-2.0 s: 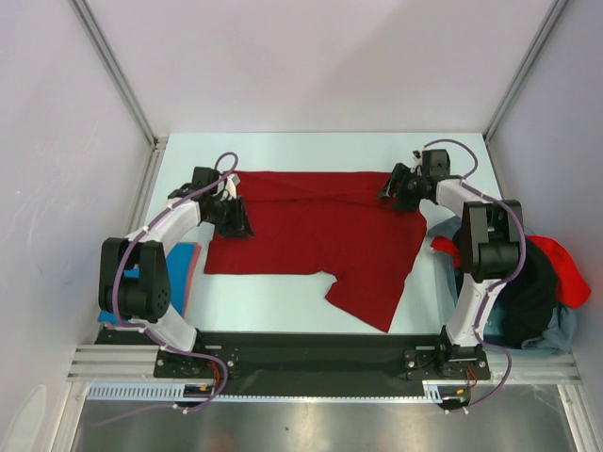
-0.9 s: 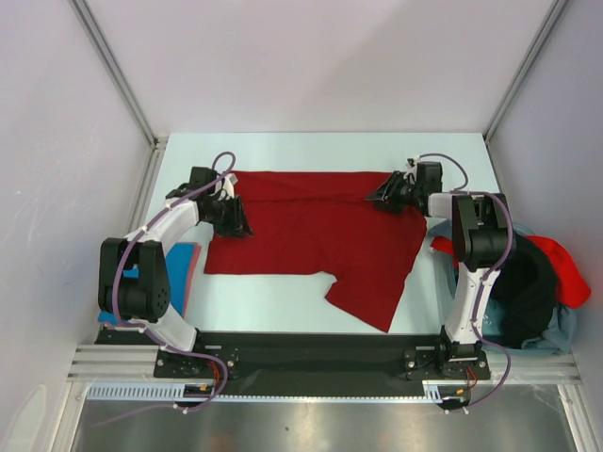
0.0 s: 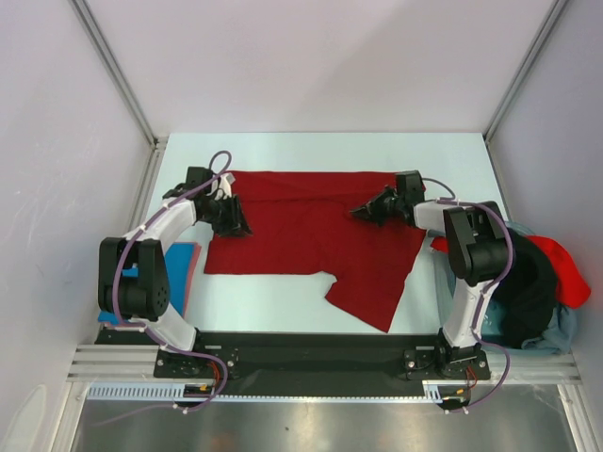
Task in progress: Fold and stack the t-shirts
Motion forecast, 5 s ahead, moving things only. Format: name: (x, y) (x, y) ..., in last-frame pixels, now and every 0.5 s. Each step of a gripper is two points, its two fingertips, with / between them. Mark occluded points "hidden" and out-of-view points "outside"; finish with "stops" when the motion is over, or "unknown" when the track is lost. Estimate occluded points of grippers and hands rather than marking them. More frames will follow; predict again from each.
robot's left gripper: (245, 235)/(251, 233) (280, 225)/(286, 223) (339, 216)/(345, 213) (338, 220)/(346, 216) (346, 223)/(351, 220) (347, 223)/(351, 221) (350, 220)/(350, 220) (348, 223)/(348, 223) (347, 224)/(347, 224) (316, 217)/(324, 215) (246, 184)/(254, 179)
robot's right gripper: (351, 212)/(351, 212) (368, 214)/(378, 223) (408, 225)/(415, 232) (406, 227)/(411, 232) (404, 226)/(409, 231) (401, 225)/(403, 226) (405, 225)/(405, 225) (406, 231)/(406, 231) (406, 238)/(406, 238) (406, 228)/(411, 233) (407, 171)/(421, 181)

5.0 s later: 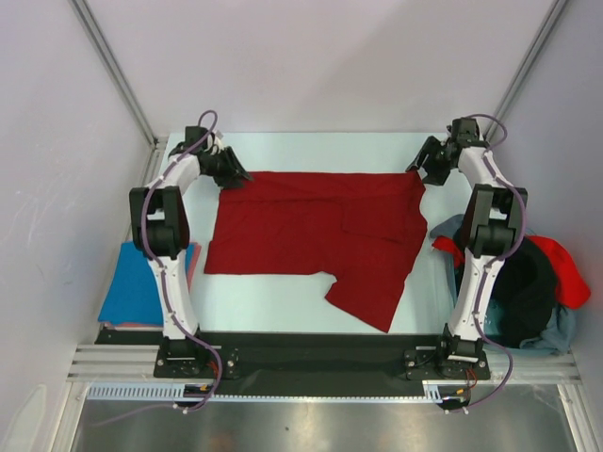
robot's left gripper: (246, 185)/(253, 180) (242, 193)/(248, 188) (239, 193)/(244, 188) (231, 194)/(238, 188) (208, 236)/(217, 230) (207, 273)/(215, 266) (208, 270)/(213, 264) (204, 273)/(212, 266) (210, 267)/(210, 267) (212, 269)/(212, 269) (210, 272)/(210, 272)
robot's right gripper: (407, 171)/(421, 181) (407, 179)/(414, 185) (416, 177)/(416, 177) (419, 174)/(427, 180) (408, 182)/(425, 189) (385, 235)/(403, 241) (386, 273)/(404, 279) (382, 283)/(399, 291) (392, 295)/(404, 303) (392, 297)/(393, 298) (405, 305)/(405, 305)

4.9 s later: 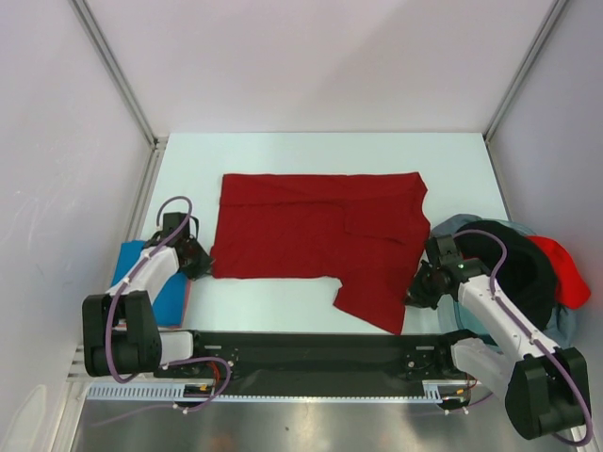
dark red t-shirt: (328, 238) (329, 242) (330, 238) (328, 228) (327, 217) (326, 210) stops
robot's left gripper: (211, 272)/(211, 272) (209, 274)/(209, 274) (215, 264)/(215, 264) (217, 225)/(217, 225) (222, 212)/(222, 212) (222, 207)/(222, 207) (221, 202)/(221, 202) (221, 201)/(221, 201) (222, 200)/(222, 200) (205, 206)/(217, 197) (212, 240)/(225, 230)
robot's right gripper: (404, 302)/(404, 302) (410, 304)/(410, 304) (414, 275)/(414, 275) (409, 232)/(409, 232) (408, 198)/(408, 198) (405, 192)/(405, 192) (403, 189)/(403, 189) (403, 182)/(403, 182) (400, 186)/(400, 186) (415, 172)/(426, 181) (408, 209)/(424, 220)

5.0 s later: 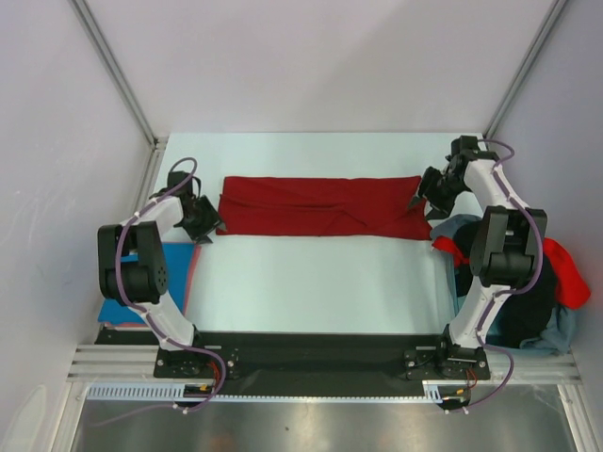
robot's left gripper: (212, 240)/(225, 230) (215, 238)/(226, 228) (222, 232)/(224, 230) (218, 228)/(218, 228) (215, 226)/(215, 226) (215, 227)/(215, 227) (211, 230)/(211, 230) (201, 233)/(208, 227) (227, 213)/(230, 211) (235, 226)/(237, 225) (232, 228)/(234, 227)
robot's right gripper: (409, 208)/(424, 219) (407, 217)/(423, 228) (409, 217)/(425, 228) (412, 227)/(427, 236) (413, 235)/(428, 240) (422, 235)/(423, 235) (431, 237)/(431, 237) (423, 230)/(432, 233) (382, 203)/(387, 204) (336, 212)/(336, 212) (332, 220)/(332, 220)

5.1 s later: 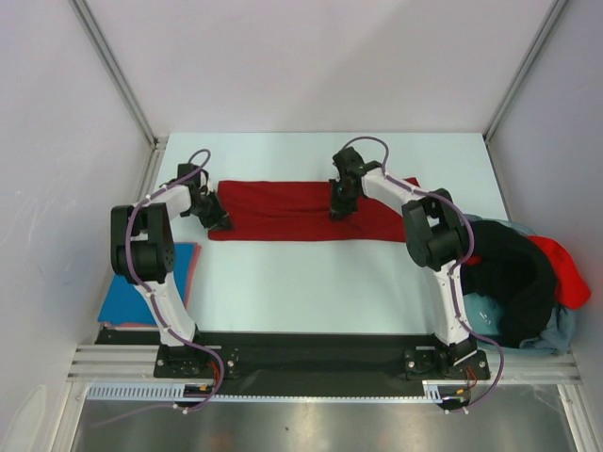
dark red t-shirt: (319, 211) (319, 211) (319, 211) (319, 211) (319, 211) (319, 211) (317, 210) (328, 200) (335, 195) stops
robot's left gripper: (231, 228)/(232, 227) (228, 229)/(230, 228) (217, 232)/(223, 228) (234, 235)/(241, 231) (235, 239)/(242, 235) (236, 232)/(243, 228) (239, 216)/(246, 212) (237, 209)/(244, 205) (235, 230)/(243, 226) (235, 229)/(243, 226) (229, 254)/(239, 250)
robot's right gripper: (332, 219)/(332, 219) (329, 212)/(329, 212) (333, 205)/(344, 207) (397, 228)/(416, 241) (406, 237)/(419, 251) (412, 231)/(421, 243) (414, 221)/(416, 223) (427, 186)/(428, 187) (426, 159)/(434, 165) (403, 181)/(417, 193) (293, 234)/(305, 243)

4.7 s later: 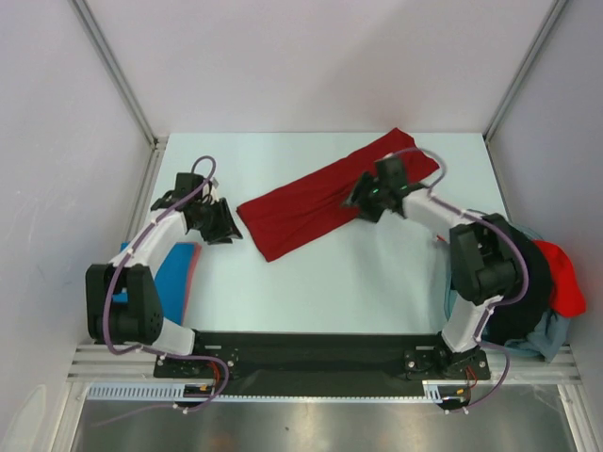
dark red t-shirt: (336, 195) (336, 195) (336, 195) (339, 199) (351, 220) (359, 234) stops
robot's left gripper: (233, 240)/(241, 237) (228, 256)/(237, 252) (226, 256)/(236, 252) (222, 251)/(234, 247) (235, 257)/(248, 253) (275, 283)/(287, 282) (289, 300)/(301, 299) (297, 303)/(297, 303) (291, 307)/(297, 307) (285, 293)/(297, 294) (273, 279)/(285, 278)
robot's right gripper: (342, 205)/(356, 215) (281, 244)/(293, 254) (272, 253)/(281, 261) (281, 259)/(281, 259) (337, 304)/(337, 304) (373, 322)/(378, 324) (371, 305)/(383, 310) (379, 278)/(393, 286) (391, 198)/(403, 208) (401, 173)/(412, 182) (396, 159)/(397, 161)

